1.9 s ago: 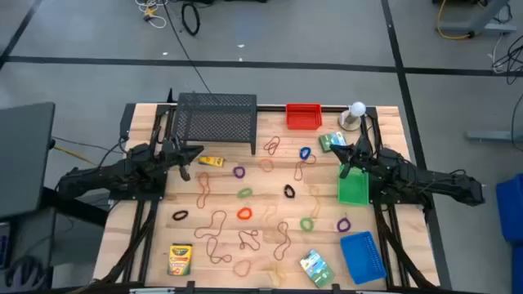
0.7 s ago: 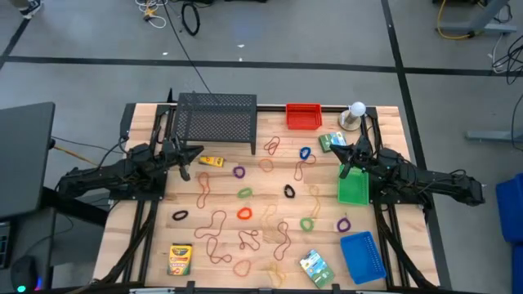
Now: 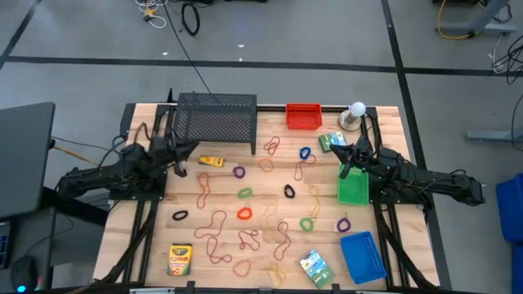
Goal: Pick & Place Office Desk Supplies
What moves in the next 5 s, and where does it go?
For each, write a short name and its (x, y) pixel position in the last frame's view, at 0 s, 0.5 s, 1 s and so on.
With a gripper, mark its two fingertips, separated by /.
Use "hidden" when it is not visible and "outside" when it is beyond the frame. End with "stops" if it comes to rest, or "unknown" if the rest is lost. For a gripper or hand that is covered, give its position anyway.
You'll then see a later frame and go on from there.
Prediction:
robot's left gripper: (198, 140)/(199, 141) (186, 124)/(186, 124) (190, 126)/(190, 126) (203, 131)/(204, 131) (214, 126)/(214, 126) (217, 123)/(218, 123) (226, 130)/(226, 130) (230, 133)/(230, 133) stops
robot's right gripper: (330, 146)/(330, 146) (330, 146)/(330, 146) (330, 146)/(330, 146) (329, 147)/(330, 147) (334, 139)/(334, 139) (337, 130)/(337, 130) (337, 164)/(338, 163) (345, 168)/(345, 161) (346, 166)/(346, 160) (345, 167)/(344, 158) (350, 173)/(350, 167)

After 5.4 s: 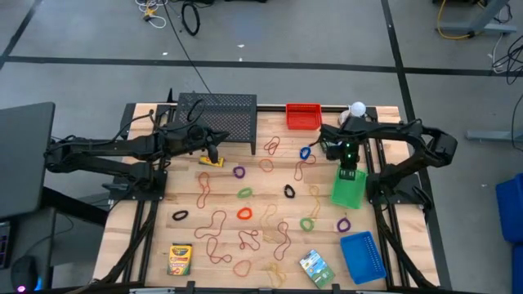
green plastic basket: (349, 187) (303, 169) (274, 180) (266, 185) (260, 189) (260, 189) (260, 189) (258, 186) (250, 155) (229, 123) (197, 109)
robot's left gripper: (229, 133)/(230, 133) (230, 133)/(230, 133) (230, 134)/(230, 134) (232, 151)/(232, 151) (234, 181)/(233, 181) (247, 192)/(245, 198) (248, 197)/(245, 204) (250, 201)/(248, 203) (247, 181)/(247, 182) (227, 131)/(227, 131) (194, 123)/(194, 123)
robot's right gripper: (347, 170)/(347, 170) (309, 157)/(309, 157) (285, 172)/(285, 172) (271, 176)/(274, 174) (286, 165)/(286, 164) (302, 162)/(302, 162) (304, 161)/(304, 161) (303, 159)/(303, 159) (303, 160)/(303, 159) (300, 157)/(300, 157) (300, 150)/(300, 149)

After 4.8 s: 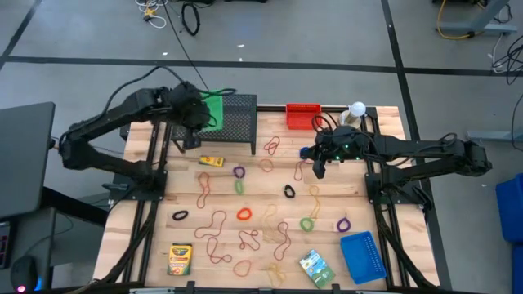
green plastic basket: (207, 111) (187, 108) stops
robot's left gripper: (206, 126)/(206, 126) (188, 125)/(188, 125) (186, 124)/(186, 125) (185, 123)/(185, 123) (184, 124)/(184, 125) (183, 121)/(184, 126) (184, 113)/(187, 116) (189, 111)/(190, 111) (194, 113)/(194, 113) (196, 104)/(197, 105) (196, 104)/(197, 104)
robot's right gripper: (300, 153)/(300, 153) (298, 147)/(299, 147) (298, 147)/(299, 147) (298, 147)/(299, 147) (298, 147)/(299, 147) (298, 147)/(298, 147) (298, 146)/(299, 143) stops

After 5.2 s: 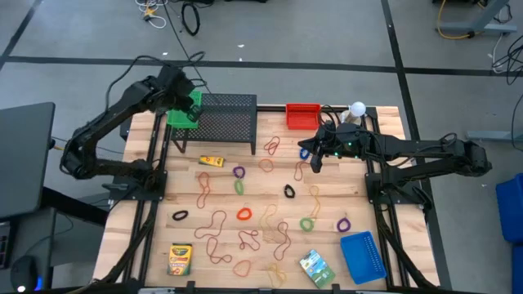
red plastic basket: (303, 116) (303, 116) (303, 116) (303, 116) (304, 117) (305, 121) (287, 144) (262, 174) (259, 179) (257, 183) (257, 183)
robot's left gripper: (195, 103)/(195, 103) (213, 122)/(213, 123) (232, 133)/(232, 134) (238, 133)/(238, 133) (238, 133)/(238, 134) (238, 134)/(239, 134) (238, 133)/(238, 134) (238, 138)/(238, 138) (238, 143)/(238, 143) (238, 150)/(238, 150) (239, 152)/(239, 153)
robot's right gripper: (298, 145)/(299, 144) (308, 155)/(308, 155) (315, 160)/(316, 159) (302, 132)/(304, 126) (298, 130)/(300, 125) (300, 131)/(300, 131) (286, 161)/(286, 161) (270, 193)/(270, 193) (273, 192)/(272, 192) (270, 196)/(265, 194) (273, 188)/(271, 181)

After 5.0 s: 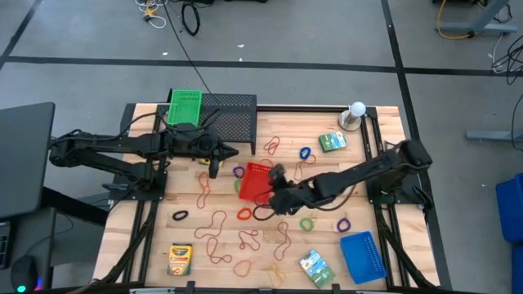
red plastic basket: (257, 183) (257, 183) (257, 183) (257, 183) (257, 183) (258, 183) (258, 183) (260, 177) (244, 135) (227, 111) (219, 107)
robot's left gripper: (239, 152)/(239, 153) (237, 163)/(237, 163) (239, 184)/(239, 186) (239, 192)/(241, 199) (249, 198)/(250, 206) (257, 195)/(256, 203) (255, 197)/(255, 204) (260, 194)/(260, 195) (242, 140)/(242, 141) (224, 122)/(224, 123) (218, 121)/(218, 122)
robot's right gripper: (273, 188)/(271, 181) (288, 181)/(288, 181) (295, 159)/(295, 159) (296, 155)/(297, 155) (296, 159)/(297, 158) (296, 161)/(296, 160) (295, 161)/(296, 161) (295, 161)/(295, 160) (294, 160)/(294, 159) (295, 155)/(295, 154) (293, 148)/(294, 147)

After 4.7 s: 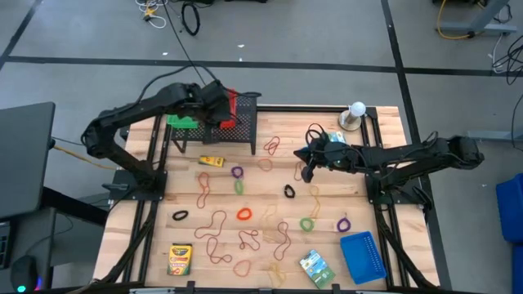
robot's left gripper: (221, 122)/(221, 123) (218, 121)/(218, 122) (217, 122)/(217, 123) (216, 119)/(217, 125) (215, 113)/(216, 118) (210, 115)/(210, 116) (208, 115)/(208, 115) (204, 120)/(204, 120) (209, 115)/(210, 116) (238, 131)/(238, 131) (248, 162)/(248, 162)
robot's right gripper: (294, 152)/(294, 151) (294, 147)/(294, 147) (294, 145)/(294, 145) (294, 145)/(294, 145) (293, 146)/(293, 146) (293, 147)/(293, 147) (292, 147)/(292, 146) (292, 147)/(292, 147) (292, 150)/(292, 149) (308, 174)/(308, 174) (339, 204)/(339, 198)

